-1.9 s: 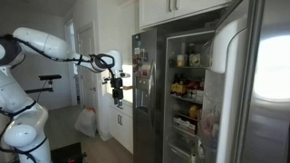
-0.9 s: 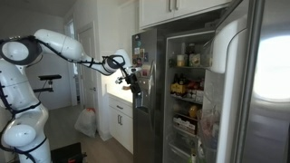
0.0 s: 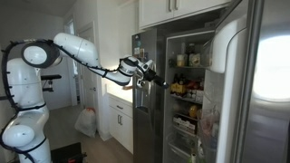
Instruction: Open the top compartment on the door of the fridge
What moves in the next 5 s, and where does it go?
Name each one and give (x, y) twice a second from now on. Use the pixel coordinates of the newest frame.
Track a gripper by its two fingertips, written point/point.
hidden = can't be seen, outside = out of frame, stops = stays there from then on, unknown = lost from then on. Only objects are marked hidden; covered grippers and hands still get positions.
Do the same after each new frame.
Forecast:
gripper: (169, 87)/(166, 88) (175, 83)/(174, 85) (180, 81)/(179, 83) (187, 75)/(185, 76) (196, 74)/(192, 75) (200, 69)/(196, 71) (201, 66)/(197, 67) (202, 72)/(197, 73) (203, 72)/(199, 72) stops

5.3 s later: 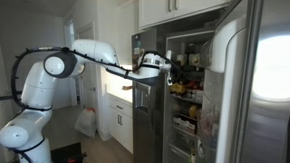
gripper: (203, 70)/(198, 71) (200, 67)/(196, 68) (201, 67)/(196, 68) (201, 67)/(196, 67) (200, 65)/(195, 65) (198, 52)/(193, 53) (197, 42)/(193, 45) (195, 58)/(190, 60) (194, 71)/(188, 73) (198, 73)/(192, 74) (200, 71)/(195, 72)

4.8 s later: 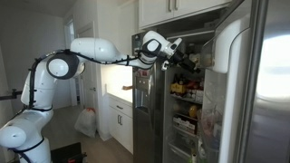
clear plastic compartment lid: (209, 53) (209, 53) (210, 53) (210, 52) (210, 51) (213, 46) (213, 42) (213, 39) (215, 34) (217, 31) (217, 30)
gripper: (200, 72)/(194, 72) (202, 69)/(196, 69) (203, 67)/(198, 67) (203, 67)/(198, 66) (202, 65)/(197, 64) (200, 58)/(196, 58) (199, 49)/(195, 51) (201, 47)/(197, 49) (209, 43)/(204, 45) (211, 40)/(207, 41) (207, 43)/(202, 45)

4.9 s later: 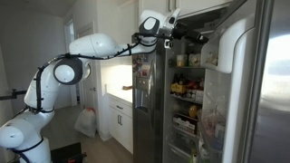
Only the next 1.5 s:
gripper: (208, 41)/(203, 43) (191, 51)/(185, 54) (167, 56)/(162, 59) (153, 65)/(147, 67)

